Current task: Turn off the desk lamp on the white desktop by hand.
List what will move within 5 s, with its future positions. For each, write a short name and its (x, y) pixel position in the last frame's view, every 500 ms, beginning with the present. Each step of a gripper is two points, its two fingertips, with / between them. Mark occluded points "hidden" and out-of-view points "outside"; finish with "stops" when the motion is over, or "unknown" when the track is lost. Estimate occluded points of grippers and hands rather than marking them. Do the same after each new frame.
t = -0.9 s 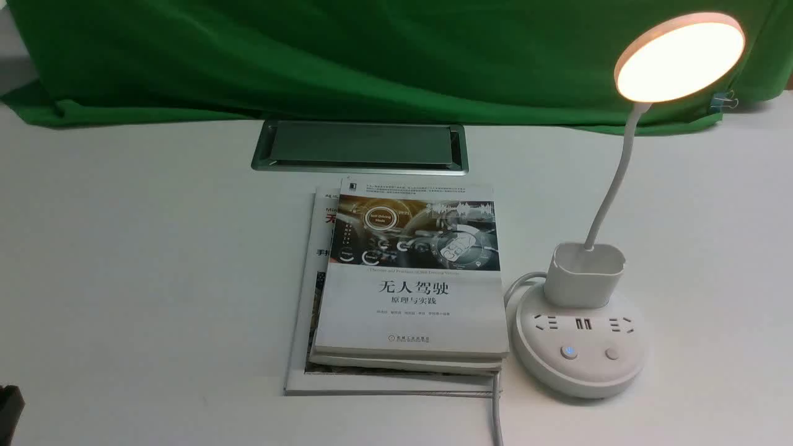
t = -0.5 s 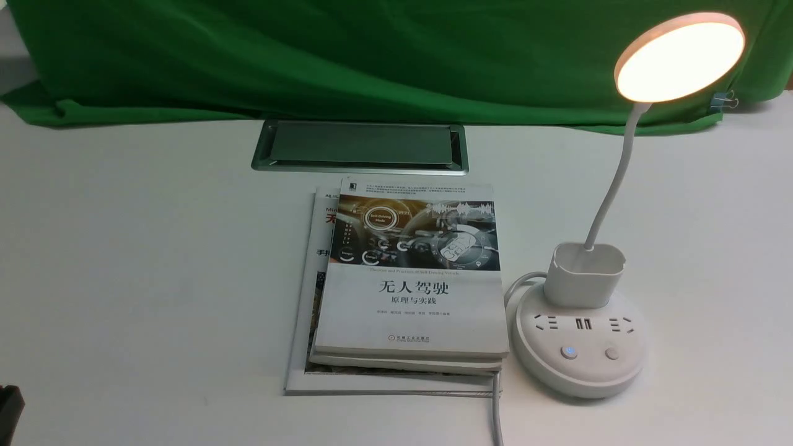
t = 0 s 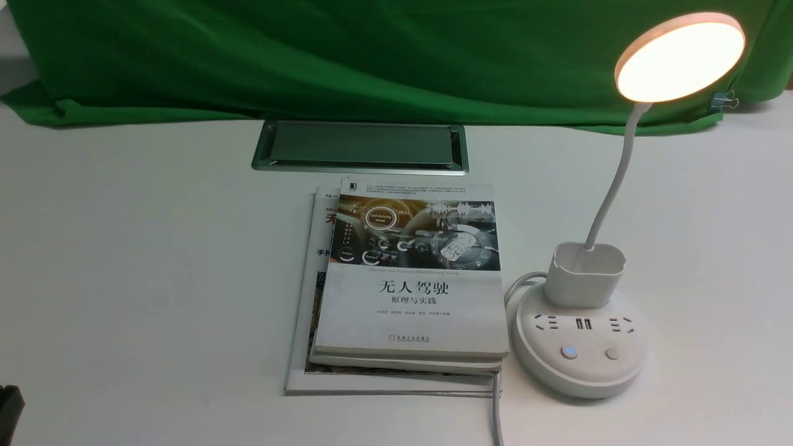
robot's right gripper: outside outside outside (641, 354)/(655, 350) (607, 349)/(620, 346) (604, 352)/(617, 349) (603, 346)/(615, 343) (604, 343)/(616, 340) (601, 346)/(613, 342) (604, 340)/(614, 337) (604, 348)/(610, 346)

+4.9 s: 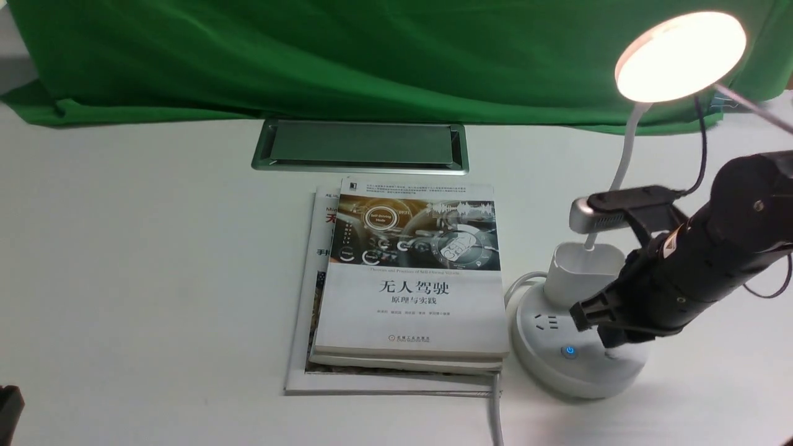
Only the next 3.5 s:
robot's right gripper: (605, 336)/(612, 335) (608, 344)/(612, 343) (695, 364)/(700, 362) (732, 309)/(739, 307) outside outside stops

